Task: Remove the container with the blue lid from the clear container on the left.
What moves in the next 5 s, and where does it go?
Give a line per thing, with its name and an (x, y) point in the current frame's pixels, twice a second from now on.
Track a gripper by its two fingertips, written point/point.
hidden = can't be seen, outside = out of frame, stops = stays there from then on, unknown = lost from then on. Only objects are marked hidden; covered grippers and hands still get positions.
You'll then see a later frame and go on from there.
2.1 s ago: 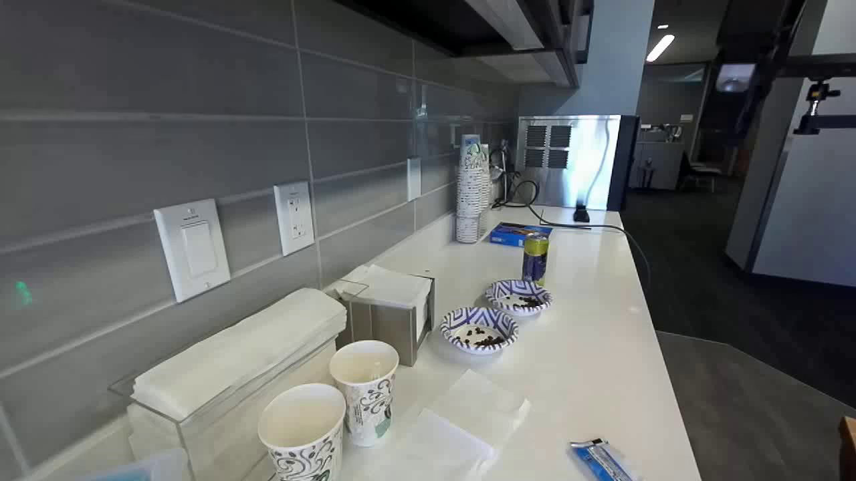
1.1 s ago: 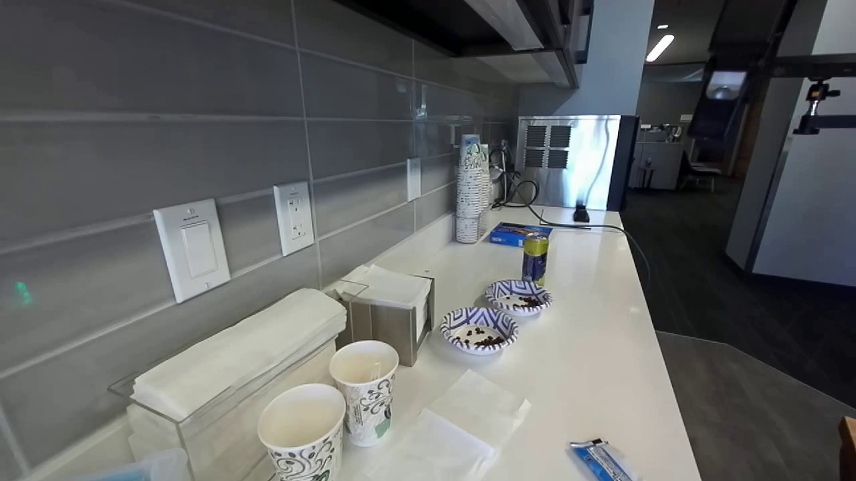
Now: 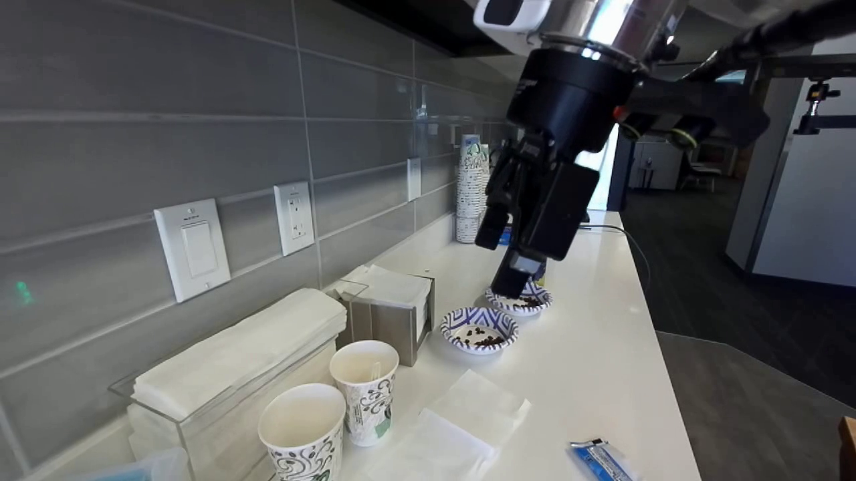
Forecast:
gripper: (486, 246)/(505, 290) (378, 263)/(403, 315) (263, 299)/(264, 357) (229, 319)/(216, 382) (208, 344)/(188, 418) (129, 434)/outside outside outside outside outside outside

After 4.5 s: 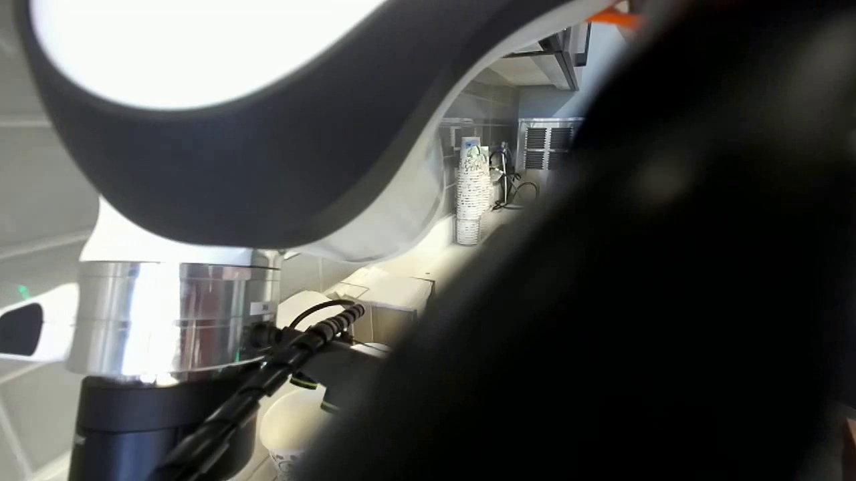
clear plastic container lid with light blue latch: hidden hidden hidden (301, 474) hidden hidden (368, 477) (395, 473) (422, 469) (450, 465) (479, 457)
gripper: outside outside outside outside outside outside outside outside outside (466, 470)/outside (527, 444)/outside

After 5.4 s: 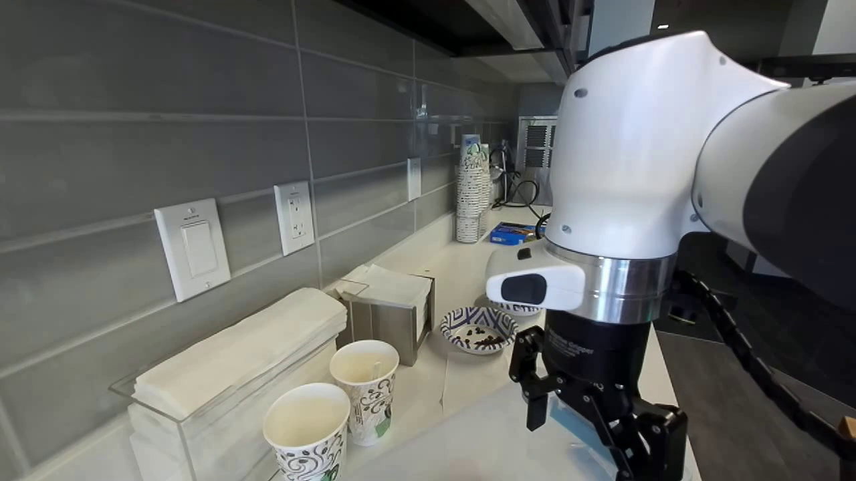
gripper: (536, 427)/outside (460, 452)/outside outside outside outside outside outside outside outside outside outside

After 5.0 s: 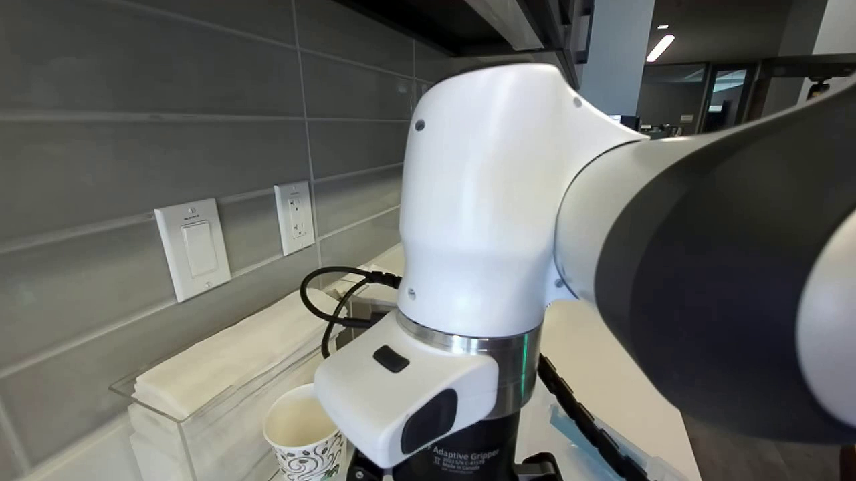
orange can with blue lid: hidden hidden hidden hidden hidden hidden hidden hidden hidden (529, 464) (560, 408)
gripper: outside outside outside outside outside outside outside outside outside (485, 444)/outside (531, 375)/(621, 422)

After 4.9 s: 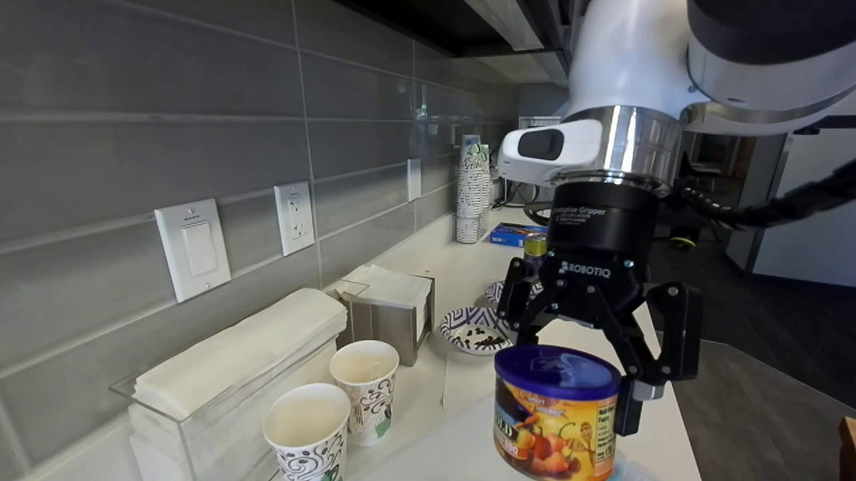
orange can with blue lid: (556, 416) (584, 364) (588, 355) (556, 328) (554, 311) (555, 321) (558, 338) (560, 356) (557, 358) stops
gripper: (524, 382)/(618, 431) (566, 342)/(636, 382) (575, 335)/(639, 375) (556, 317)/(601, 354) (563, 298)/(576, 325) (568, 311)/(564, 335) (574, 334)/(563, 358) (577, 349)/(563, 374) (574, 349)/(559, 376) (575, 320)/(562, 347) (615, 268)/(607, 294)

